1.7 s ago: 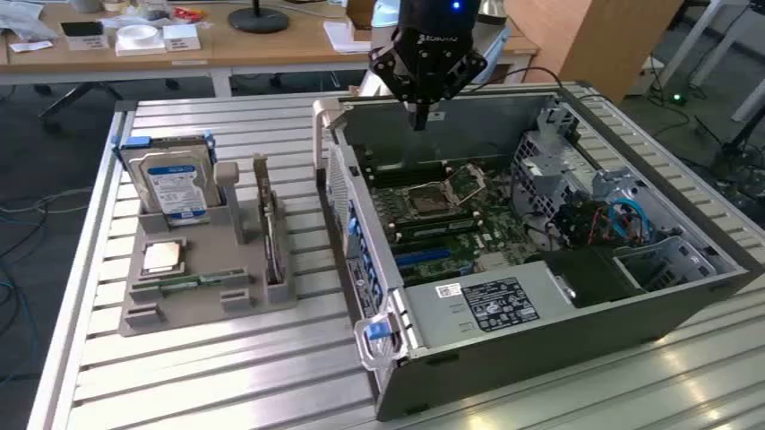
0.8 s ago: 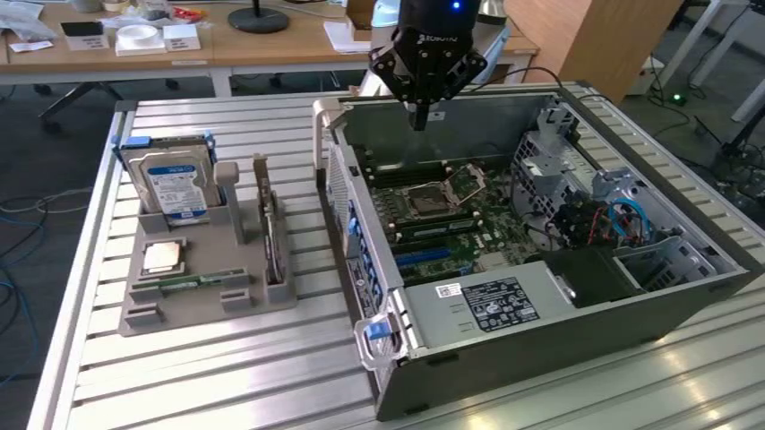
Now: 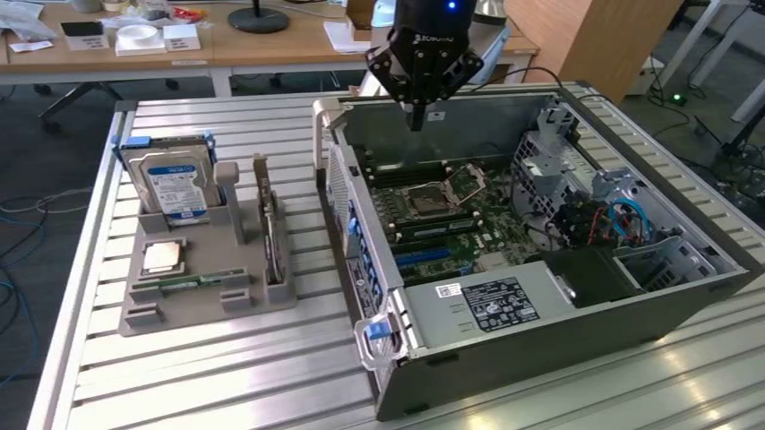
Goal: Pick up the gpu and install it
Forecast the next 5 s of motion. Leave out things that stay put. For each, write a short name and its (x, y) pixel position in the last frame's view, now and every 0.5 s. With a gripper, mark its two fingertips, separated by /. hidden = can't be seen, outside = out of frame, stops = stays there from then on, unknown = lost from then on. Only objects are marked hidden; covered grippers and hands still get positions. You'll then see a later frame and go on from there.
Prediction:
black two-finger gripper: (414, 129)/(418, 129) (405, 130)/(410, 130) (397, 130)/(402, 130) (389, 131)/(394, 131) (381, 131)/(385, 131) (372, 132)/(377, 132) (363, 133)/(368, 133) (354, 133)/(358, 133) (344, 134)/(349, 134) (335, 134)/(340, 134) (326, 135)/(331, 135)

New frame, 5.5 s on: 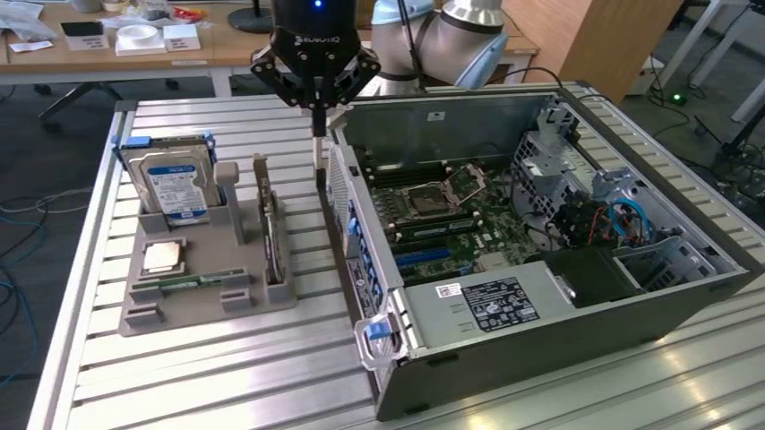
black two-finger gripper: (317, 136)/(322, 136) (308, 136)/(313, 136) (300, 137)/(305, 137) (293, 137)/(298, 137) (289, 138)/(295, 138) (286, 138)/(292, 138) (281, 139)/(287, 139) (272, 141)/(278, 141) (262, 141)/(268, 141) (252, 142)/(258, 142) (245, 144)/(251, 144)

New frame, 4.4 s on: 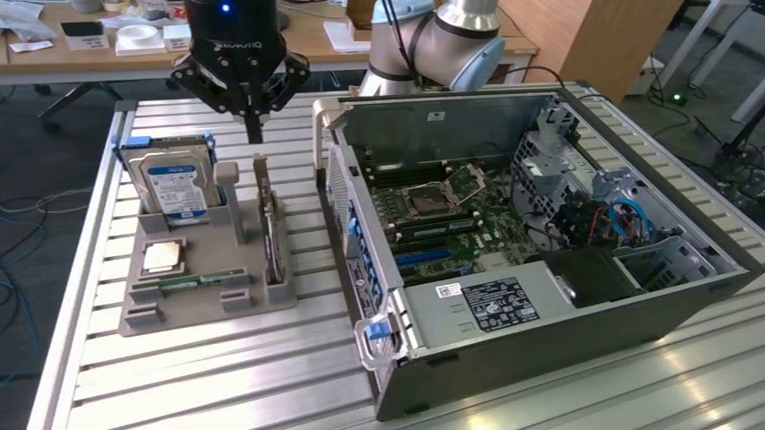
black two-finger gripper: (253, 142)/(259, 142) (247, 144)/(253, 144) (243, 145)/(249, 145) (243, 146)/(249, 146) (243, 148)/(249, 148) (243, 153)/(249, 153) (243, 154)/(249, 154) (243, 154)/(249, 154) (243, 155)/(249, 155) (238, 156)/(253, 155) (234, 156)/(257, 154)

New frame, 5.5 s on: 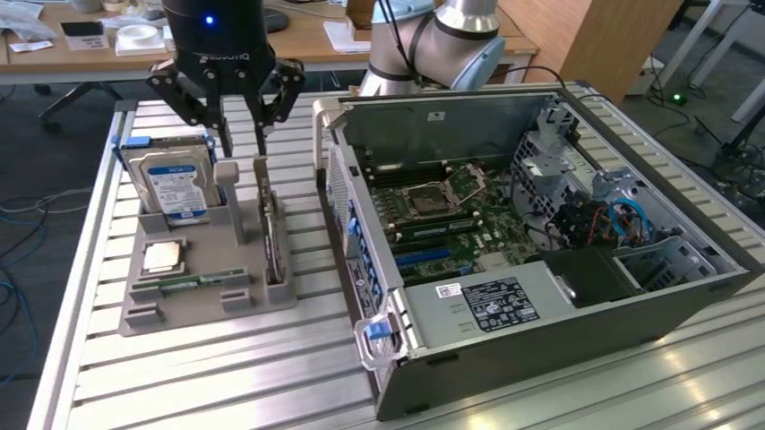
black two-finger gripper: (229, 156)/(261, 154) (232, 164)/(262, 162) (234, 171)/(264, 169) (236, 179)/(265, 176) (237, 181)/(265, 179) (237, 183)/(265, 181) (237, 186)/(265, 183) (238, 188)/(265, 185) (238, 190)/(266, 188) stops

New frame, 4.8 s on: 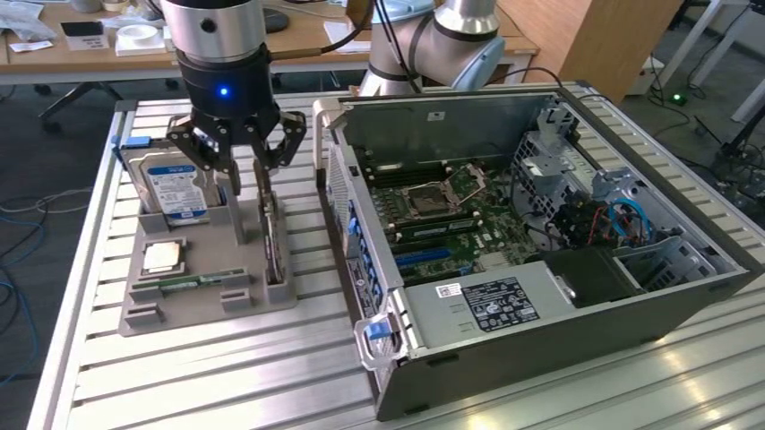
black two-finger gripper: (239, 195)/(267, 192) (239, 195)/(267, 192) (239, 196)/(267, 193) (239, 197)/(267, 195) (240, 199)/(268, 197) (240, 199)/(268, 197) (240, 200)/(268, 198) (242, 204)/(268, 201) (242, 207)/(269, 204) stops

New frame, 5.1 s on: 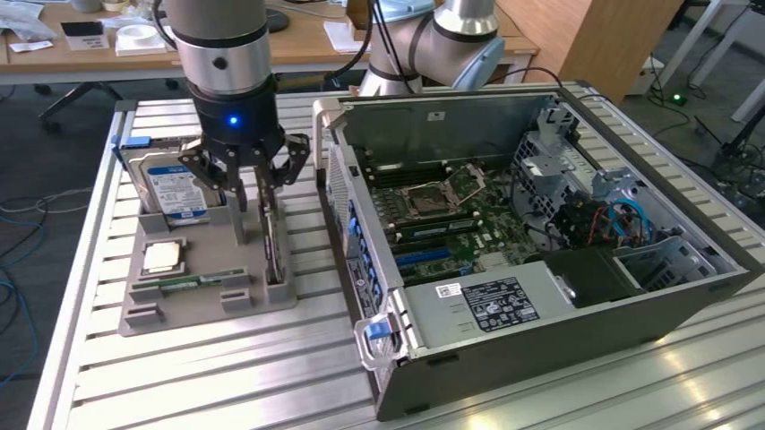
black two-finger gripper: (245, 210)/(273, 208) (247, 212)/(274, 209) (249, 214)/(275, 211) (249, 216)/(275, 214) (250, 218)/(276, 215) (250, 218)/(276, 216) (250, 219)/(276, 217) (251, 220)/(277, 218) stops

